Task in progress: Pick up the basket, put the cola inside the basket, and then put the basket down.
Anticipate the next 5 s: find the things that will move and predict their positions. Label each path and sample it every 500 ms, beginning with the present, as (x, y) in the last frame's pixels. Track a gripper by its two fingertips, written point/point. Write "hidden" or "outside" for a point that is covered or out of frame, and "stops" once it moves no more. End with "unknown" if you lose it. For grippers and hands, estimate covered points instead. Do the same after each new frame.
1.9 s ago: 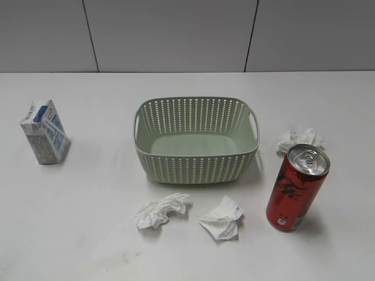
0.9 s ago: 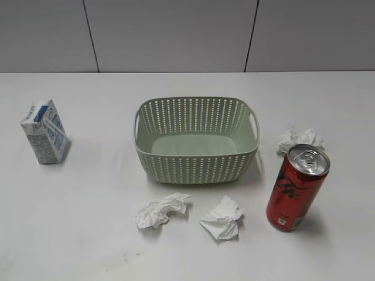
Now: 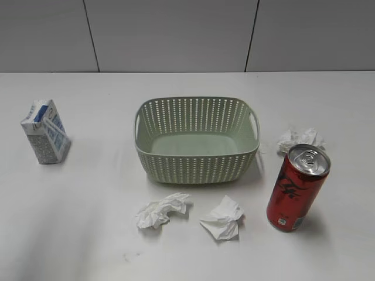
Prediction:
green perforated plastic basket: (197, 140) (197, 140) (197, 140) (198, 143) (199, 147) (194, 119) (189, 89) (144, 134) (146, 139) (149, 141) (148, 141)
robot's left gripper: outside (72, 53)/(103, 56) (112, 107)/(140, 112) (124, 135)/(154, 139) (147, 144)/(147, 144) (140, 126)/(140, 126) (129, 99)/(129, 99) (79, 142)/(79, 142) (88, 151)/(88, 151) stops
robot's right gripper: outside outside outside outside outside outside outside outside outside (298, 163)/(336, 153) (286, 176)/(321, 166)

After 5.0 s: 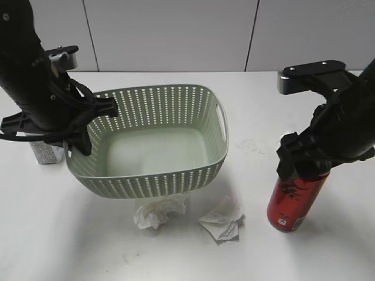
green perforated plastic basket: (148, 141) (149, 139) (155, 137) (161, 135) (166, 132) (164, 131) (161, 132) (165, 130) (170, 134) (175, 140) (175, 140)
red cola can: (297, 187) (296, 186) (256, 154) (217, 122) (178, 90) (185, 107) (178, 114) (180, 113) (185, 118) (190, 125) (191, 126)
robot's left gripper: (88, 151)/(88, 151) (89, 149)/(89, 149) (99, 149)/(99, 149) (109, 154)/(109, 154) (110, 140)/(110, 140) (106, 137)/(106, 137) (104, 139)/(104, 139) (105, 138)/(105, 138) (120, 133)/(120, 133) (124, 144)/(124, 144) (122, 138)/(132, 137)
robot's right gripper: (286, 175)/(322, 165) (283, 187)/(315, 178) (294, 176)/(327, 166) (276, 37)/(312, 28) (163, 87)/(192, 75) (169, 108)/(195, 93) (155, 106)/(185, 91) (179, 44)/(211, 33) (317, 13)/(354, 10) outside outside

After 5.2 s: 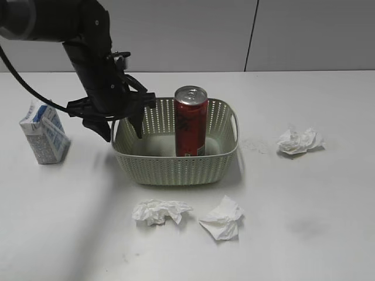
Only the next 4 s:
robot's left gripper: (114, 137)/(140, 135) (98, 131)/(134, 129) (57, 61)/(96, 61) outside outside outside stops

